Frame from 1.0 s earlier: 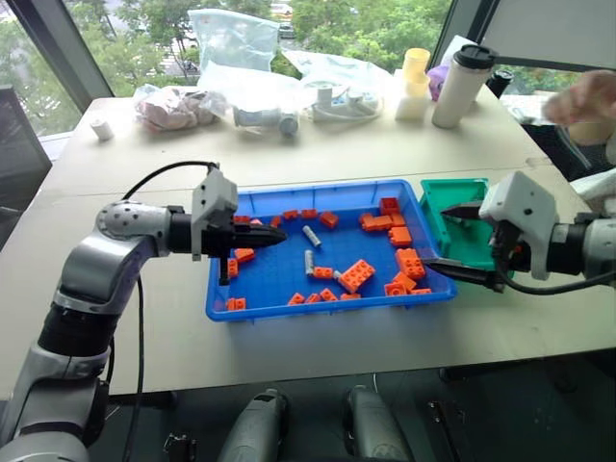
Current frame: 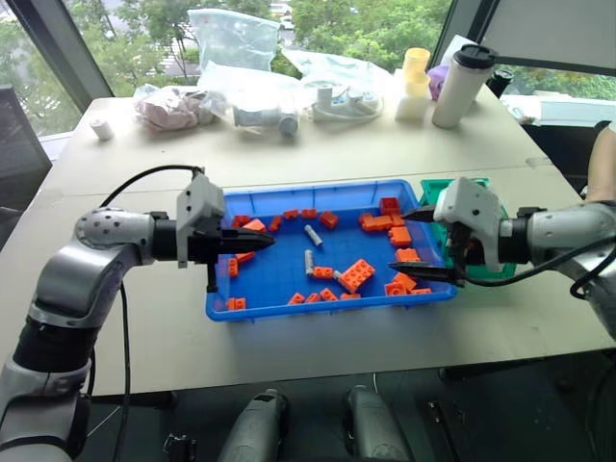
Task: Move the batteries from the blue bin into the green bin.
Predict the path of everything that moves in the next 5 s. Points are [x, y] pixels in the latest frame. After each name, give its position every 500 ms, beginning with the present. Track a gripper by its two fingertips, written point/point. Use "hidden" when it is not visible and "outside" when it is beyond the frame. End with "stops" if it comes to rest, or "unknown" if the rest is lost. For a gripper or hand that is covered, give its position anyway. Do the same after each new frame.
gray battery: [312, 236] [312, 236] [309, 235] [324, 217] [489, 193] [477, 240] [475, 249] [475, 249] [475, 249] hidden hidden
gray battery: [344, 280] [344, 280] [344, 280] [344, 280] [344, 280] [344, 280] [347, 282] [353, 284] [359, 286] stops
small orange brick: [322, 272] [322, 272] [322, 272] [322, 272] [322, 272] [322, 272] [324, 276] [327, 281] [330, 287] stops
left gripper: [275, 239]/[272, 242] [268, 230]/[265, 233] [262, 236]/[259, 239] [265, 233]/[262, 236] [280, 234]/[277, 237] [283, 230]/[280, 233] [284, 230]/[281, 233] [283, 232]/[280, 235] [282, 234]/[279, 237] [286, 234]/[283, 237] [290, 233]/[287, 236]
right gripper: [388, 265]/[401, 217] [321, 255]/[333, 217] [295, 248]/[305, 223] [321, 235]/[317, 211] [478, 214]/[476, 188] [409, 210]/[432, 177] [347, 243]/[363, 212] [334, 256]/[338, 231] [322, 269]/[313, 250] [339, 257]/[333, 234] [360, 261]/[366, 230]

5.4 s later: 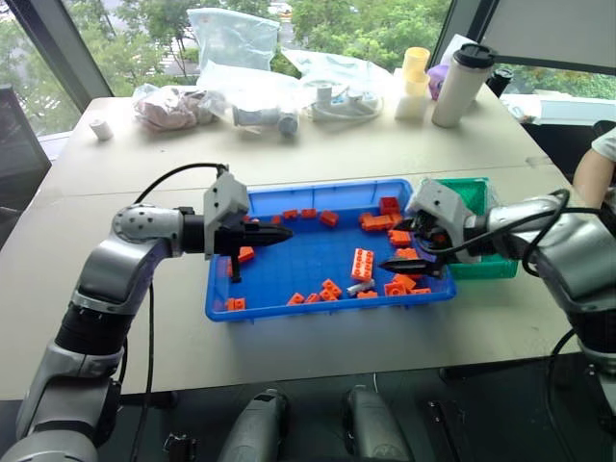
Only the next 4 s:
gray battery: [360, 287] [360, 287] [360, 287] [360, 288] [360, 288] [360, 288] [359, 285] [356, 272] [359, 244]
large orange brick: [362, 265] [360, 262] [345, 256] [319, 249] [294, 253] [281, 262] [276, 266] stops
right gripper: [377, 265]/[392, 227] [361, 275]/[373, 239] [339, 270]/[352, 238] [312, 264]/[325, 233] [315, 270]/[326, 237] [350, 282]/[356, 245] [360, 288]/[371, 261] [358, 277]/[364, 262] [360, 250]/[367, 240]

